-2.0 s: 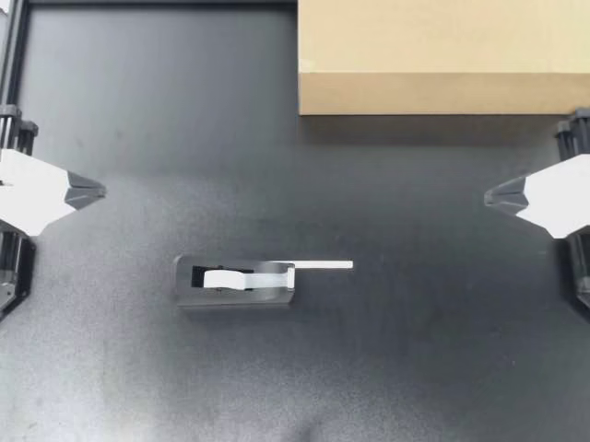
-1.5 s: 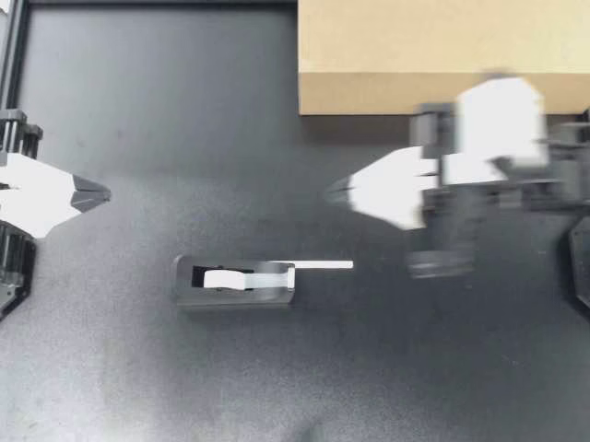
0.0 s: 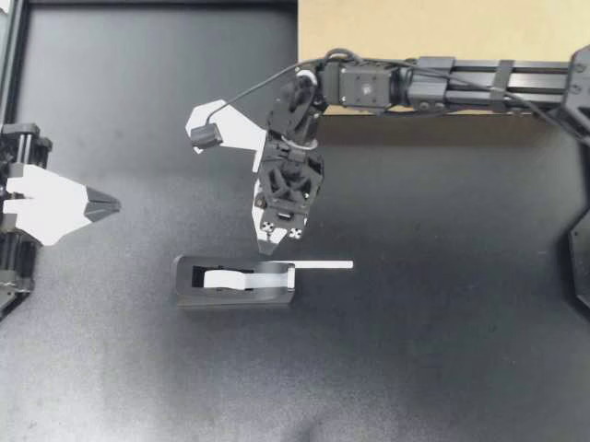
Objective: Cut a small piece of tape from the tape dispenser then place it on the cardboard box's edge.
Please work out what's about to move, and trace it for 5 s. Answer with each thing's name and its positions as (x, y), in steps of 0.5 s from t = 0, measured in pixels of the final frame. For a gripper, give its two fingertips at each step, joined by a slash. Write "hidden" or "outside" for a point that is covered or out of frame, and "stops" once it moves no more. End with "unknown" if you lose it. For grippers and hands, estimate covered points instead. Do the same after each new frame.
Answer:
small piece of translucent tape: (275, 280) (275, 280) (275, 280) (275, 280) (275, 280) (272, 279) (295, 282) (310, 278) (315, 265) (320, 252) (324, 239)
robot's left gripper: (105, 205)/(105, 205) (111, 206)/(111, 206) (111, 206)/(111, 206) (111, 206)/(111, 206) (111, 206)/(111, 206) (111, 206)/(111, 206) (111, 206)/(111, 206) (111, 205)/(111, 205) (111, 205)/(111, 205) (111, 205)/(111, 205) (127, 208)/(127, 208)
robot's right gripper: (265, 249)/(265, 244) (266, 264)/(271, 245) (268, 281)/(273, 262) (267, 287)/(271, 269) (268, 281)/(269, 275) (265, 282)/(266, 277) (291, 282)/(292, 277) (308, 278)/(309, 274) (314, 277)/(315, 273) (328, 275)/(329, 273) (333, 235)/(333, 233)

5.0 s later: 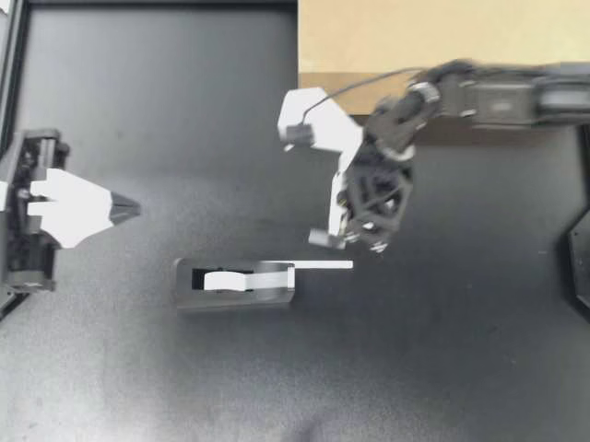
small piece of translucent tape: (324, 239) (309, 222) (286, 207) (272, 207) (265, 209) (265, 209) (270, 200) (286, 119) (302, 64) (306, 60) (302, 63)
robot's left gripper: (127, 208)/(127, 208) (169, 195)/(168, 219) (214, 186)/(213, 229) (247, 187)/(248, 229) (249, 205)/(249, 211) (248, 208)/(249, 209) (248, 207)/(249, 209) (255, 100)/(256, 100) (288, 59)/(289, 59) (292, 60)/(293, 60) (285, 65)/(286, 65)
robot's right gripper: (333, 235)/(333, 233) (336, 218)/(336, 216) (299, 203)/(299, 201) (278, 208)/(278, 205) (278, 210)/(278, 207) (278, 213)/(278, 203) (278, 213)/(278, 175) (319, 148)/(325, 111) (347, 59)/(354, 45) (329, 50)/(329, 50) (316, 55)/(317, 54)

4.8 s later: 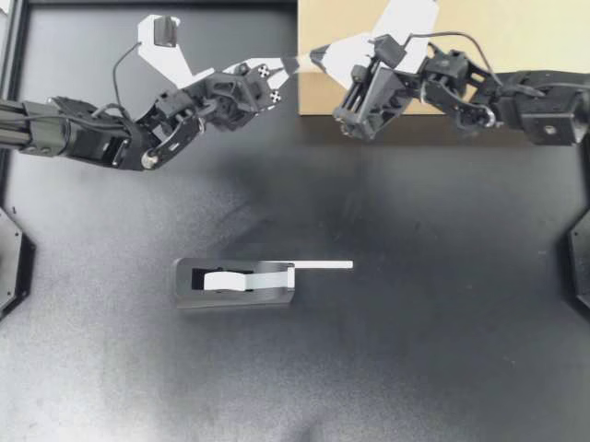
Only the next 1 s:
robot's right gripper: (318, 53)/(318, 53) (311, 60)/(311, 60) (306, 51)/(306, 51)

